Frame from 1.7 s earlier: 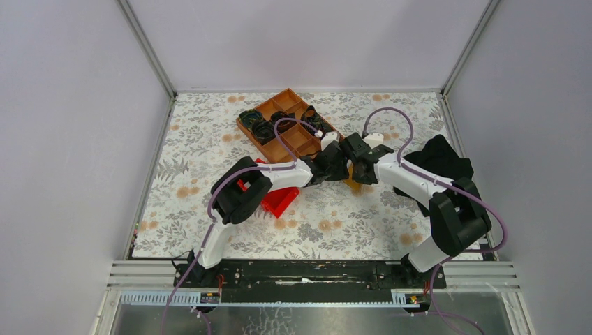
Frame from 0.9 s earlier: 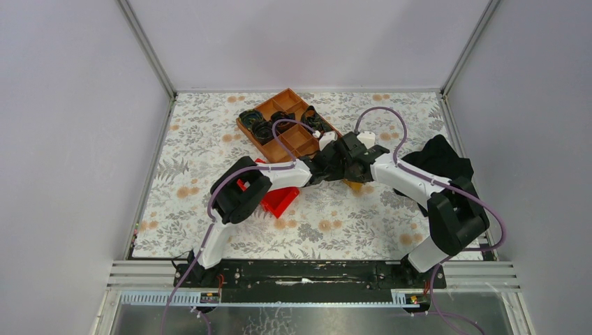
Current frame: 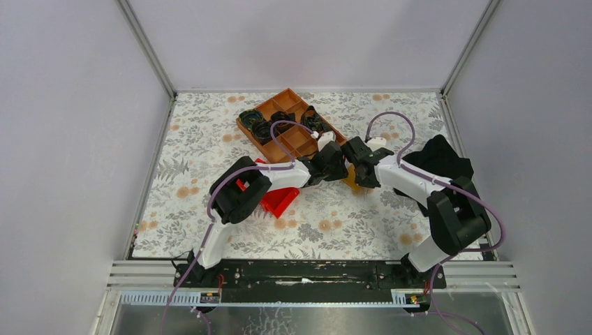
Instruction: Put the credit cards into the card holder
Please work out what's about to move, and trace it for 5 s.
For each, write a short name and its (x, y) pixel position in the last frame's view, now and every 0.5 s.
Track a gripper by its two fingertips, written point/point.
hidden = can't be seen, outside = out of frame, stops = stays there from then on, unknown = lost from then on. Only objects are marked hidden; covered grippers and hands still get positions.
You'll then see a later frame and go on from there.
black credit card: hidden hidden (361, 201) (356, 204) (361, 198) (362, 198) (364, 198) (362, 196) (360, 194) (358, 190) (352, 186)
robot's left gripper: (335, 175)/(342, 174) (335, 176)/(342, 174) (335, 176)/(340, 175) (334, 181)/(338, 180) (333, 185)/(336, 184) stops
robot's right gripper: (369, 183)/(369, 183) (374, 189)/(374, 189) (365, 196)/(365, 196) (359, 200)/(359, 200) (363, 197)/(363, 197) (360, 192)/(360, 192) (368, 196)/(368, 196) (364, 195)/(364, 195) (362, 191)/(362, 191) (359, 187)/(359, 187) (355, 185)/(355, 185)

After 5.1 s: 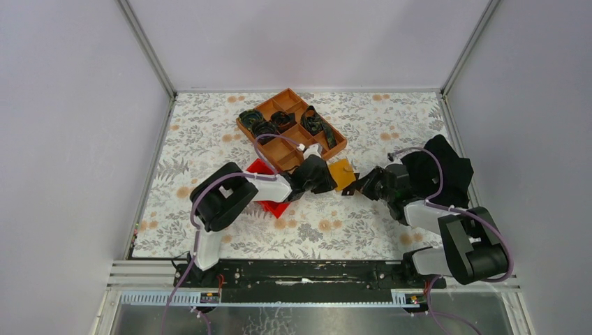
yellow card holder: (341, 174) (330, 172) (326, 172) (323, 171) (318, 169) (317, 170) (315, 172) hidden hidden (308, 177) (308, 177)
black credit card: (351, 185) (342, 176) (337, 176) (334, 172) (328, 170) (326, 173) (324, 176) hidden hidden hidden hidden
red plastic bin: (269, 188) (269, 188) (268, 188) (268, 188) (268, 188) (268, 188) (268, 188) (261, 189) (252, 193) stops
robot's left gripper: (328, 187)/(331, 186) (317, 189)/(326, 186) (312, 190)/(318, 188) (308, 190)/(312, 188) (306, 186)/(313, 184) (306, 185)/(312, 182) (306, 183)/(314, 181) (302, 185)/(310, 183) (285, 197)/(295, 195) (281, 200)/(291, 198) (290, 188)/(301, 185)
robot's right gripper: (353, 183)/(353, 183) (345, 174)/(345, 174) (339, 175)/(339, 175) (337, 172)/(337, 172) (328, 167)/(328, 167) (324, 175)/(324, 175) (320, 174)/(320, 174) (318, 175)/(318, 175) (317, 175)/(317, 175) stops

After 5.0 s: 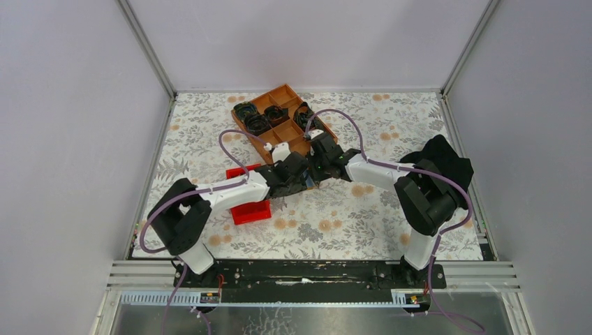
yellow card holder: (308, 177) (308, 177) (308, 177) (310, 177) (313, 177) (313, 177) (315, 178) (318, 179) stops
robot's right gripper: (313, 177)/(313, 177) (314, 176)/(314, 176) (314, 178)/(314, 178) (317, 179)/(317, 179) (323, 178)/(323, 178) (323, 178)/(323, 178) (322, 172)/(322, 172) (324, 166)/(324, 166) (324, 170)/(324, 170) stops

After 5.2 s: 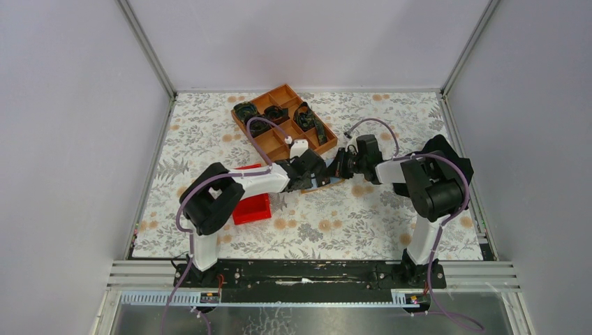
yellow card holder: (322, 179) (323, 179) (324, 179) (324, 179) (325, 180) (325, 180) (327, 181) (329, 183) (332, 186) (337, 190) (339, 191)
black credit card: (323, 180) (324, 181) (324, 182) (324, 182) (324, 182) (324, 182) hidden hidden (327, 190) (332, 193) (333, 194)
robot's left gripper: (298, 184)/(304, 184) (299, 185)/(305, 186) (301, 187)/(307, 188) (300, 187)/(307, 188) (300, 187)/(307, 188) (299, 187)/(307, 188) (303, 193)/(312, 193) (297, 203)/(308, 202) (293, 202)/(301, 201) (295, 196)/(303, 196) (303, 194)/(310, 193)
robot's right gripper: (323, 174)/(323, 174) (325, 177)/(325, 177) (327, 178)/(327, 178) (326, 179)/(326, 179) (323, 180)/(323, 180) (317, 179)/(322, 180) (317, 181)/(325, 181) (316, 182)/(325, 182) (320, 184)/(329, 184) (325, 189)/(336, 189) (327, 191)/(338, 191)

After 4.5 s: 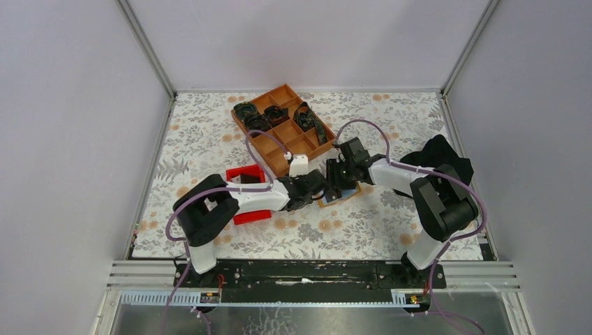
robot's left gripper: (295, 196)/(303, 196) (303, 194)/(310, 193) (308, 194)/(315, 194) (311, 196)/(316, 196) (311, 196)/(316, 196) (310, 200)/(315, 200) stops

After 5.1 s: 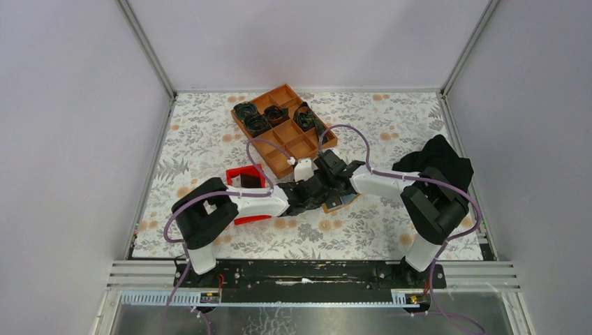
wooden compartment tray with dark rolls: (284, 130) (284, 130) (284, 130) (284, 130) (284, 130) (284, 130) (284, 130) (284, 130) (284, 130) (285, 129) (307, 126)
robot's left gripper: (311, 202)/(316, 201) (310, 202)/(316, 201) (308, 203)/(315, 202) (302, 205)/(310, 204) (299, 195)/(308, 194) (279, 193)/(289, 190) (254, 201)/(265, 195) (238, 211)/(249, 203) (231, 214)/(242, 206) (227, 215)/(238, 206) (224, 217)/(235, 208)
robot's right gripper: (323, 198)/(336, 194) (324, 198)/(341, 194) (324, 201)/(342, 196) (322, 202)/(340, 196) (319, 201)/(337, 196) (309, 184)/(327, 178) (306, 181)/(324, 174) (288, 166)/(305, 159) (287, 157)/(301, 151) (293, 156)/(295, 155) (311, 152)/(311, 152)

